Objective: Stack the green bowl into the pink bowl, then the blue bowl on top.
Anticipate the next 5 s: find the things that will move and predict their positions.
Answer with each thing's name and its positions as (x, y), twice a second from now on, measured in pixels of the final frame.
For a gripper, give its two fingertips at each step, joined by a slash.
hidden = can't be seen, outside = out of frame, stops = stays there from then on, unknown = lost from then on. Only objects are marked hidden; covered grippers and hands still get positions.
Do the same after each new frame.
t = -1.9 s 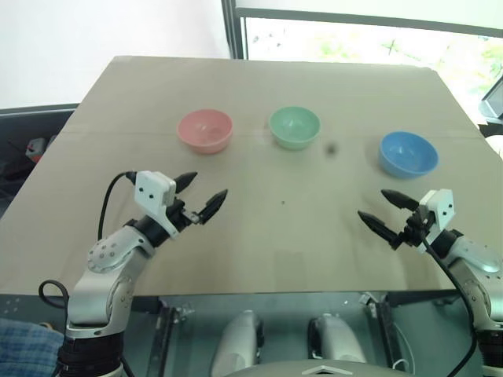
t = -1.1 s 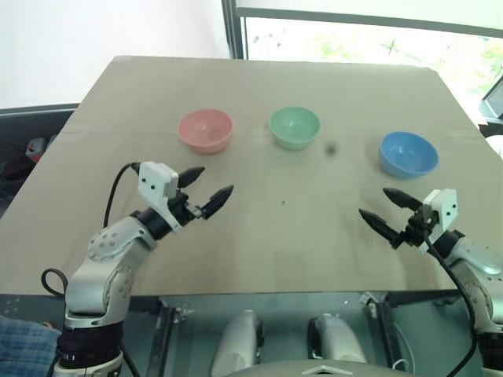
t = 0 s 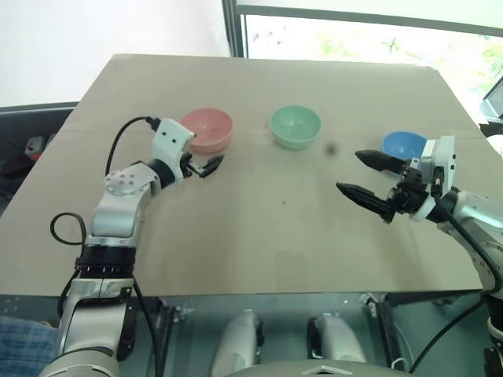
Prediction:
pink bowl: (205, 131) (204, 130) (203, 130) (199, 129) (197, 129) (258, 158) (282, 187) (283, 193) (278, 193) stops
left gripper: (196, 139)/(224, 155) (202, 142)/(224, 160) (205, 143)/(222, 160) (210, 145)/(220, 156) (214, 147)/(219, 154) (265, 180)/(269, 187) (284, 207)/(278, 224) (273, 190)/(267, 224) (217, 144)/(240, 168) (158, 155)/(189, 175) (151, 157)/(185, 177)
right gripper: (355, 153)/(336, 184) (356, 152)/(336, 183) (357, 151)/(336, 183) (356, 151)/(334, 184) (354, 151)/(333, 183) (352, 151)/(331, 183) (351, 153)/(329, 185) (348, 150)/(326, 182) (325, 134)/(308, 166) (278, 116)/(268, 149) (274, 123)/(266, 148)

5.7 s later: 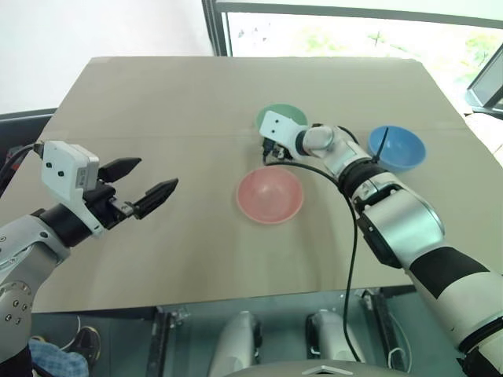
green bowl: (282, 125) (285, 119) (278, 83) (296, 156) (282, 178) (277, 192) stops
blue bowl: (397, 148) (397, 148) (397, 148) (401, 150) (404, 151) (405, 151) (404, 151) (398, 150) (403, 150) (397, 150) (354, 156)
left gripper: (141, 159)/(178, 179) (144, 161)/(180, 181) (162, 159)/(195, 180) (184, 152)/(211, 176) (193, 152)/(218, 176) (205, 151)/(228, 177) (219, 149)/(240, 175) (222, 151)/(243, 177) (219, 150)/(240, 177) (217, 150)/(238, 178) (211, 156)/(232, 183)
right gripper: (270, 134)/(263, 147) (271, 132)/(266, 139) (269, 100)/(266, 106) (292, 174)/(290, 181) (281, 190)/(279, 209) (319, 166)/(310, 197) (383, 142)/(368, 161) (390, 149)/(376, 162) (391, 133)/(373, 149) (380, 153)/(365, 165) (347, 163)/(331, 179)

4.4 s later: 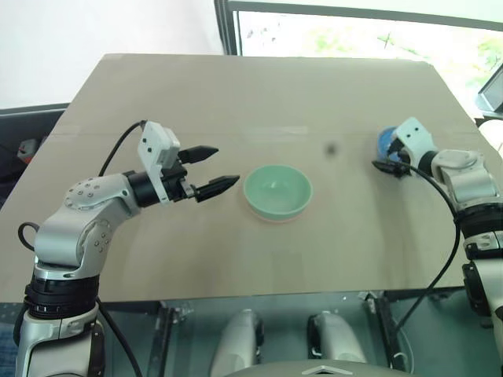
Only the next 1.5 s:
blue bowl: (406, 149) (363, 155) (320, 161) (284, 188)
left gripper: (219, 149)/(240, 177) (212, 155)/(234, 182) (206, 161)/(227, 188) (203, 165)/(223, 191)
right gripper: (387, 152)/(372, 163) (353, 161)/(338, 176) (320, 170)/(304, 190) (280, 174)/(277, 199)

